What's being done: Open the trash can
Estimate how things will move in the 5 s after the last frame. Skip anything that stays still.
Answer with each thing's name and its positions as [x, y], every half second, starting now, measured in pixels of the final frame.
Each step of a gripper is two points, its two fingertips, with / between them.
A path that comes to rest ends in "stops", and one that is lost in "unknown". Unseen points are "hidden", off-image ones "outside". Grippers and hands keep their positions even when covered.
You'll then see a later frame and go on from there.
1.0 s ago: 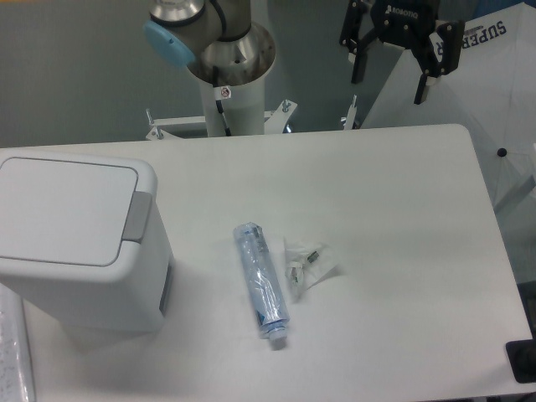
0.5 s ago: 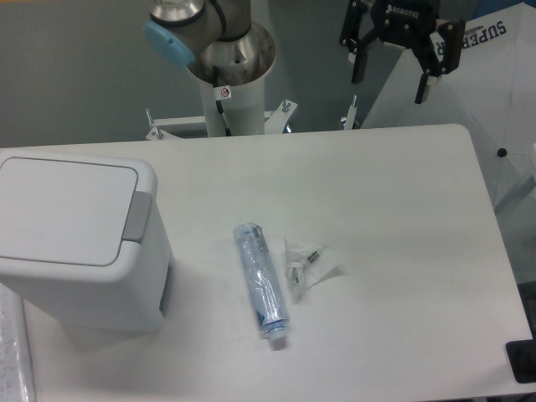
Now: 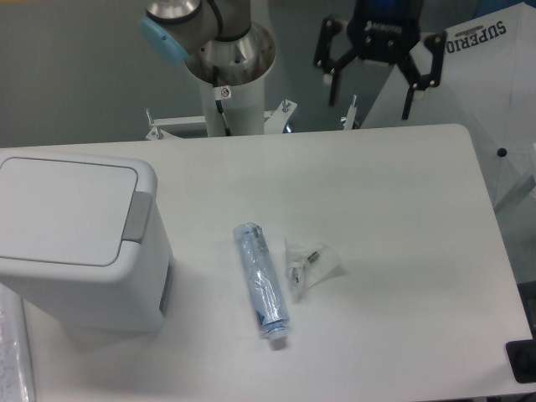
gripper: [403, 114]/[335, 102] [343, 157]/[274, 146] [279, 182]/[214, 168] [259, 208]/[193, 198] [246, 222]/[180, 212] [240, 229]/[175, 222] [227, 234]/[163, 227] [218, 235]/[155, 227] [216, 236]/[153, 227] stops

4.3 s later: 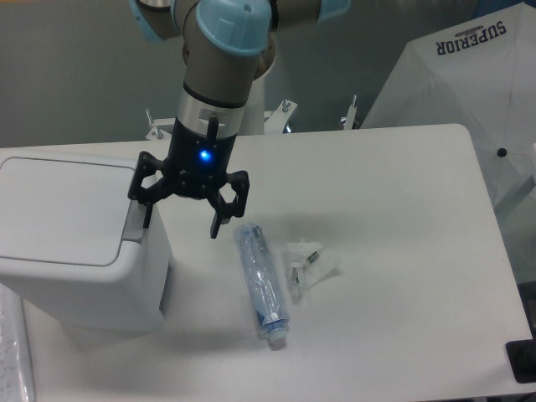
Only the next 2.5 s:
gripper: [213, 236]/[151, 227] [213, 236]/[151, 228] [213, 237]/[151, 228] [213, 237]/[152, 228] [218, 238]/[150, 228] [283, 225]/[210, 218]

